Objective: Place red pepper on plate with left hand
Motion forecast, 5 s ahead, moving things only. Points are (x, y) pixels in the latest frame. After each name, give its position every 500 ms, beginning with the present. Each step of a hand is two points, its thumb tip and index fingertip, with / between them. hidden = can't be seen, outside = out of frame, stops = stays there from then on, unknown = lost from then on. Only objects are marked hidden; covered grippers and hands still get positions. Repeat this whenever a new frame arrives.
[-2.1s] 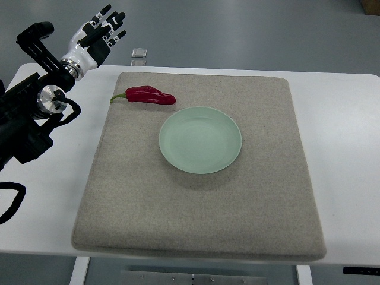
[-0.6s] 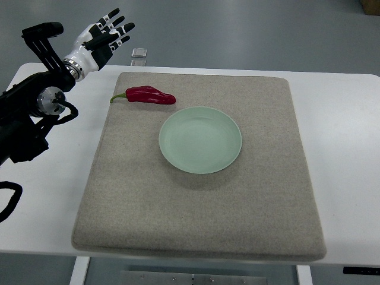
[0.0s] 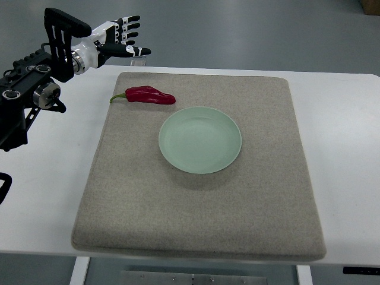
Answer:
red pepper: (147, 96) (147, 96) (147, 96) (147, 96) (145, 99) (142, 105) (144, 108) (152, 104) (169, 106) (189, 118) (191, 124)
black and white robot hand: (149, 52)/(139, 18) (149, 86)/(151, 47) (147, 105)/(159, 66) (145, 116)/(162, 80) (146, 116)/(160, 91) (148, 113)/(158, 100) (152, 113)/(159, 104) (161, 108)/(168, 100) (176, 111)/(185, 102) (194, 124)/(205, 116) (196, 132)/(206, 123)

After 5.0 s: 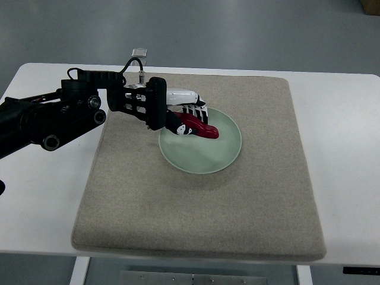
black and white robot hand: (196, 132)/(206, 123) (196, 134)/(210, 123) (192, 138)/(214, 118) (176, 122)/(199, 92) (160, 94)/(171, 56) (147, 48)/(132, 11) (127, 18)/(103, 0) (111, 3)/(92, 0) (126, 18)/(113, 11) (123, 18)/(110, 10) (125, 24)/(112, 16)

